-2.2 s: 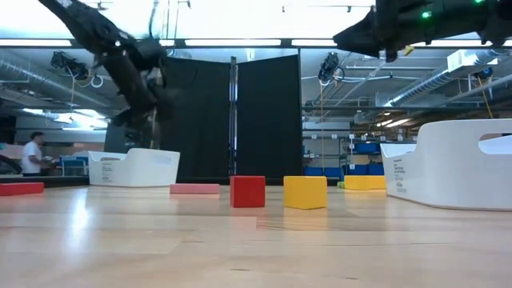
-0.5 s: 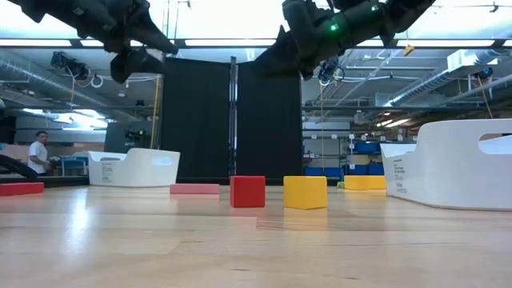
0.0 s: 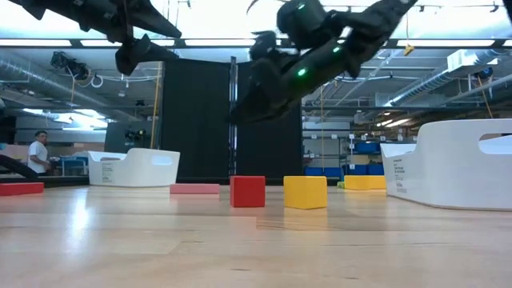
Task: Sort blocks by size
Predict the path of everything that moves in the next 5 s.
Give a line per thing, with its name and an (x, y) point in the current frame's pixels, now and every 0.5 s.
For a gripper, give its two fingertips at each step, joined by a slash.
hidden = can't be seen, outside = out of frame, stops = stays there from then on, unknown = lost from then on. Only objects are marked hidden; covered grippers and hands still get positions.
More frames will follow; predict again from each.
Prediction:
pink flat block: (194, 189) (194, 189) (192, 189) (172, 154) (150, 115) (155, 148) hidden hidden hidden hidden hidden
robot's left gripper: (179, 57)/(182, 36) (179, 57)/(182, 35) (179, 55)/(182, 34) (189, 17)/outside outside outside outside outside (169, 58)/(168, 33) (75, 86)/(53, 49) outside
robot's right gripper: (228, 123)/(233, 125) (200, 177)/(205, 174) (202, 195)/(205, 193) (176, 161)/(180, 162) (146, 108)/(152, 111) (155, 127)/(164, 130) (147, 101)/(162, 110) (171, 72)/(172, 73) (270, 36)/(271, 36) (335, 20)/(337, 23) (339, 19)/(341, 22)

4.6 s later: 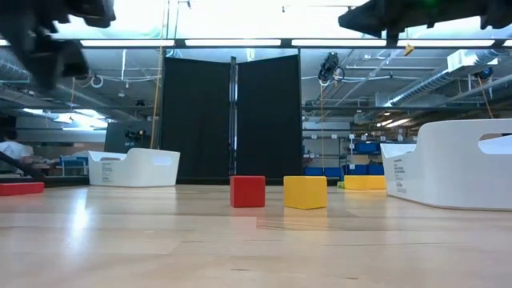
yellow cube: hidden hidden hidden hidden hidden hidden hidden (255, 46) (381, 71) (434, 103) hidden
robot's left gripper: (48, 92)/(19, 56) outside outside outside outside outside (1, 119)/outside (280, 48)/(283, 40) (404, 66)/(418, 54) (437, 119)/(468, 97) (383, 47)/(399, 18)
robot's right gripper: (339, 20)/(340, 23) (339, 19)/(341, 23) (339, 19)/(340, 22) (339, 19)/(340, 22) (339, 19)/(340, 22) (339, 19)/(340, 22) (339, 15)/(341, 19) outside outside outside outside

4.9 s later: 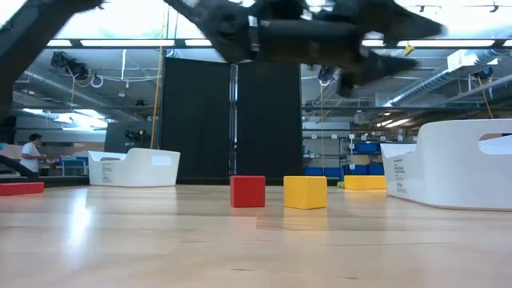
red long block: hidden hidden hidden hidden hidden hidden hidden hidden (237, 43) (170, 92) (154, 122)
robot's left gripper: (415, 61)/(439, 28) (279, 16)/outside (236, 2)/outside outside outside outside outside outside outside outside outside
robot's right gripper: outside (367, 6)/(365, 12) outside/(505, 20) outside outside outside outside (420, 1)/(424, 19) (206, 33)/(214, 41) (164, 86)/(171, 93) (149, 113)/(158, 119)

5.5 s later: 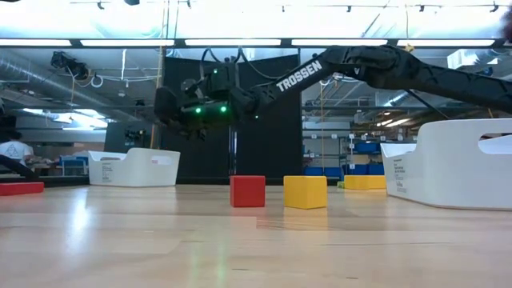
red cube: (247, 191) (247, 191) (247, 191) (247, 191) (247, 191) (246, 188) (243, 179) (310, 81) (398, 90) hidden hidden
robot's left gripper: outside outside outside (203, 84)/(204, 71) (237, 150)/(236, 134) (262, 207)/(273, 214) (268, 205)/(272, 208) (329, 88)/(336, 82) (424, 78)/(435, 71) (436, 108)/(468, 91) (362, 53)/(377, 36)
robot's right gripper: (147, 115)/(159, 125) (153, 62)/(160, 68) (247, 46)/(251, 51) (331, 22)/(334, 27) (340, 23)/(343, 28) (339, 24)/(342, 30) (339, 27)/(342, 32) (342, 7)/(345, 13) outside outside (338, 32)/(344, 36)

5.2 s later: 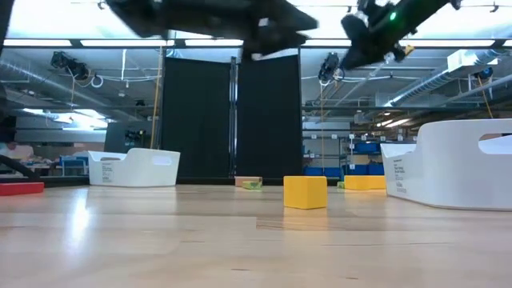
yellow long block: (379, 182) (379, 182) (379, 182) (379, 182) (381, 182) (376, 172) (314, 121) (216, 90) (169, 110) (159, 141) hidden
robot's left gripper: (309, 39)/(319, 25) (241, 31)/(246, 16) (235, 25)/(240, 10) outside outside outside outside outside outside outside outside
robot's right gripper: (341, 68)/(347, 70) (356, 126)/(362, 126) (375, 155)/(370, 154) (375, 175)/(370, 173) (379, 189)/(373, 187) (388, 181)/(384, 180) (306, 119)/(307, 120) (205, 91)/(210, 96) (157, 108)/(163, 112) (150, 119)/(159, 126) (151, 86)/(160, 96)

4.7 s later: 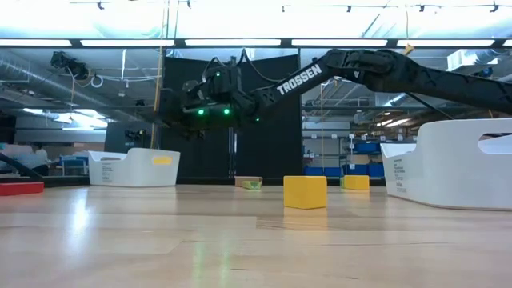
robot's left gripper: outside outside outside (191, 34)/(197, 17) (180, 96)/(192, 86) (99, 128)/(114, 119) outside outside outside outside (93, 136)/(102, 130)
robot's right gripper: (147, 114)/(160, 125) (159, 74)/(164, 78) (247, 46)/(248, 47) (313, 28)/(315, 30) (326, 27)/(327, 29) (326, 39)/(328, 40) stops

